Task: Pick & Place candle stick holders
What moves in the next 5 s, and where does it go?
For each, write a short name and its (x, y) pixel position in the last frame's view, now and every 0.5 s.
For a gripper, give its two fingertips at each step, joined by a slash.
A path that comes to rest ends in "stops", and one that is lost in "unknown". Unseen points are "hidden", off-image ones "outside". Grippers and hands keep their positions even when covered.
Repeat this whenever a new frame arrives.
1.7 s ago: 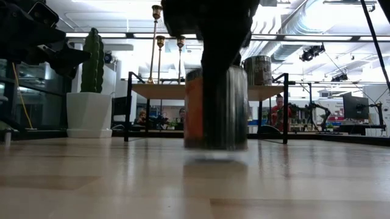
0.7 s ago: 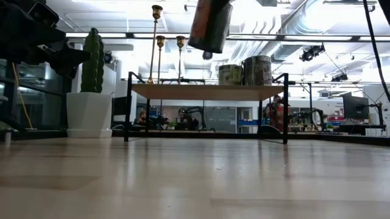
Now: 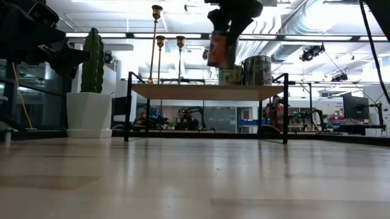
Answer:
metal can with orange label: (222, 50) (226, 56) (229, 62) (230, 69) stops
robot's right gripper: (227, 45)/(216, 45) (235, 56)/(218, 55) (239, 59)/(220, 58) (240, 66)/(221, 65) (240, 66)/(222, 66) (237, 65)/(221, 66) (233, 66)/(222, 66) (229, 65)/(220, 65) (226, 57)/(218, 56) (207, 33)/(207, 39) (202, 13)/(205, 28)

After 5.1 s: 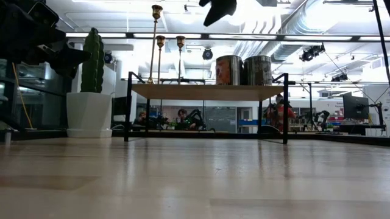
robot's right gripper: (202, 8)/(205, 26) (208, 2)/(216, 27) (239, 12)/(247, 44) (265, 23)/(259, 58) (293, 45)/(286, 62) (310, 49)/(310, 50) (315, 56)/(315, 56) (320, 45)/(320, 45) stops

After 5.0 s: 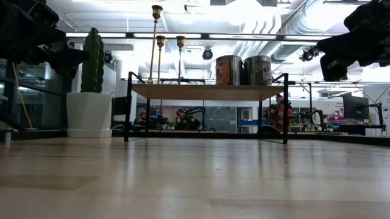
robot's left gripper: (87, 60)/(62, 43) (83, 55)/(56, 31) (77, 41)/(53, 16) (21, 11)/outside outside outside outside outside outside outside outside

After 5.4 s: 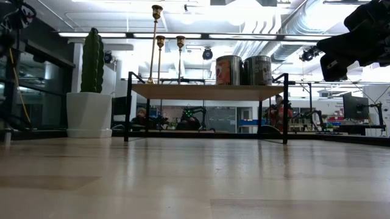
gold candlestick holder: hidden (82, 15) (171, 24) (186, 27) (195, 32) (183, 43) (179, 53) (177, 56) (175, 58) stops
robot's left gripper: outside outside (170, 7)/(171, 6) (208, 6)/(209, 5) (197, 23)/(198, 23) (183, 36)/(184, 36) (178, 48)/(178, 48) (176, 51)/(176, 51) (175, 53)/(175, 53) (176, 57)/(178, 57) (176, 59)/(179, 59)

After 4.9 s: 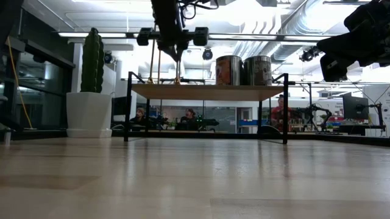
robot's left gripper: (176, 59)/(179, 59) (173, 56)/(183, 56) (173, 54)/(189, 54) (170, 40)/(186, 41) (143, 17)/(159, 16) (112, 17)/(125, 12) (114, 30)/(113, 12) (125, 18)/(119, 0) (103, 22)/(101, 19) (87, 26)/(87, 26) (85, 46)/(85, 46)

